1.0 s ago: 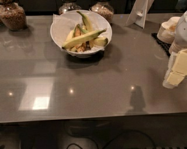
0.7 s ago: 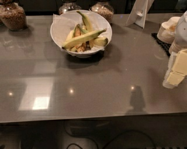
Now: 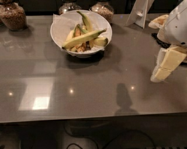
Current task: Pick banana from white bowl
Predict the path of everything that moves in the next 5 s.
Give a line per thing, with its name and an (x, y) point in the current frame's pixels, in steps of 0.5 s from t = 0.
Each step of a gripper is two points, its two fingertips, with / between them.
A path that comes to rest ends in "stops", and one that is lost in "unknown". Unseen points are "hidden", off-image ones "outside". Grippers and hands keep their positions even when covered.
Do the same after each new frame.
robot gripper: (154, 80)/(150, 25) (132, 64)/(122, 7) (124, 58)/(112, 0) (113, 50)/(98, 0) (98, 43)/(83, 3) (90, 40)/(80, 16) (85, 41)/(77, 24) (84, 44)/(75, 28) (84, 46)/(76, 30) (85, 45)/(78, 33) (85, 44)/(81, 35)

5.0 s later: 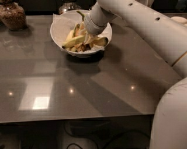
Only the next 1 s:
yellow-green banana: (83, 38) (84, 36) (84, 29)
robot gripper: (85, 44)/(81, 35) (86, 41)/(82, 32) (89, 33)/(84, 25)

